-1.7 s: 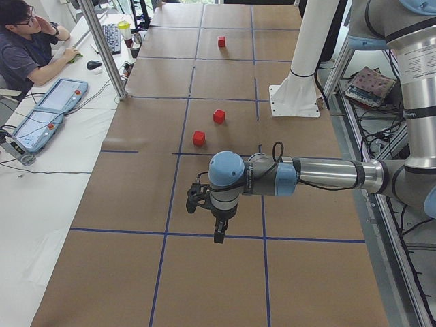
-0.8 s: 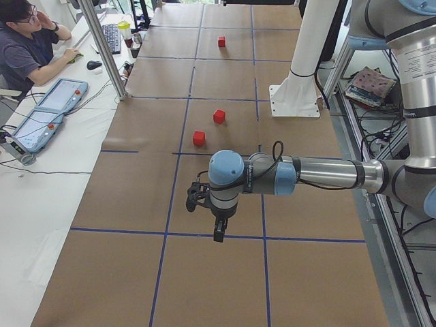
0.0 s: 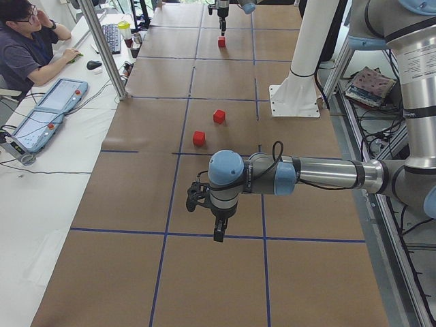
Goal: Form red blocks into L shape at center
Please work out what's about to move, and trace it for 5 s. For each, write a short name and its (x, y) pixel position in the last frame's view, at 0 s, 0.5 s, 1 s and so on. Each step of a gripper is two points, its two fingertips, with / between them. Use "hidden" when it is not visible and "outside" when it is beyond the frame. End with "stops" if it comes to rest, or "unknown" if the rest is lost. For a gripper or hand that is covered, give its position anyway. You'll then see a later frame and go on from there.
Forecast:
red cube: (221, 42) (221, 42) (221, 42) (221, 42) (217, 47) (215, 55) (217, 72) (220, 89) (221, 96) stops
robot's right gripper: (223, 38)/(222, 32) (223, 43)/(221, 37) (223, 47)/(221, 40) (222, 49)/(221, 44) (220, 48)/(219, 44) (212, 63)/(211, 59) (214, 84)/(214, 80) (217, 101)/(218, 96) stops

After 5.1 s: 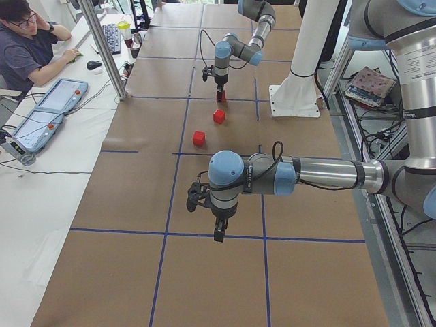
robot's left gripper: (220, 237)/(225, 213) (220, 237)/(225, 213) (220, 237)/(225, 212) (216, 228)/(223, 205) (198, 207)/(208, 186) (194, 182)/(204, 162) (200, 141)/(208, 124) (211, 118)/(217, 104) (216, 114)/(222, 103) (214, 120)/(220, 109) (216, 121)/(222, 110)
robot's right gripper: (219, 102)/(220, 95) (219, 101)/(220, 93) (213, 85)/(214, 75) (199, 58)/(198, 50) (202, 30)/(198, 23) (224, 5)/outside outside stops

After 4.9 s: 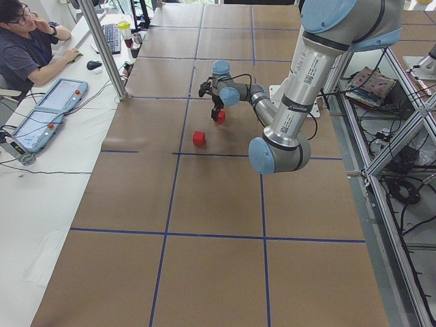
red cube: (219, 117) (215, 111) (211, 106) (207, 100) (207, 96) (208, 94) (209, 95) stops
robot's left gripper: (216, 121)/(221, 109) (218, 121)/(222, 113) (213, 117)/(216, 110) (207, 105)/(208, 99) (204, 98)/(204, 93) (208, 98)/(209, 92) (210, 99)/(210, 93) stops

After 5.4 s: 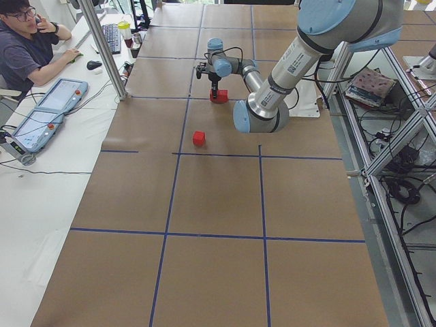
robot's left gripper: (215, 99)/(215, 93) (216, 99)/(217, 94) (216, 100)/(216, 94) (216, 101)/(216, 94) (216, 99)/(217, 90) (211, 94)/(212, 83) (200, 108)/(204, 96) (194, 125)/(199, 112) (193, 132)/(199, 120) (193, 137)/(199, 125) (194, 140)/(199, 129)

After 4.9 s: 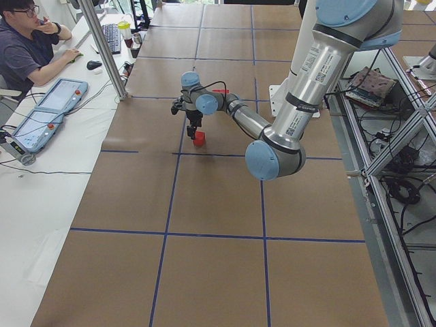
red cube: (199, 138) (199, 138) (198, 135) (197, 132) (198, 124) (201, 112) (204, 100) (207, 99) (210, 99) (212, 99) (213, 100)
robot's left gripper: (194, 139)/(199, 128) (194, 143)/(200, 131) (195, 144)/(200, 133) (195, 140)/(198, 133) (196, 128)/(197, 121) (203, 114)/(198, 108) (209, 105)/(200, 102) (214, 101)/(205, 99) (217, 101)/(208, 100) stops

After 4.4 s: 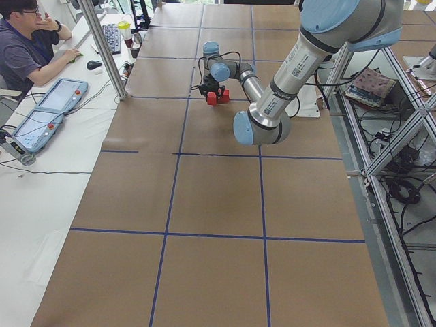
robot's left gripper: (217, 102)/(208, 101) (218, 102)/(209, 102) (221, 103)/(212, 103) (220, 104)/(212, 104) (220, 104)/(211, 104) (220, 104)/(211, 104) (220, 104)/(211, 104) (223, 103)/(208, 102) (220, 99)/(205, 97) (222, 96)/(207, 91) (219, 114)/(209, 103)

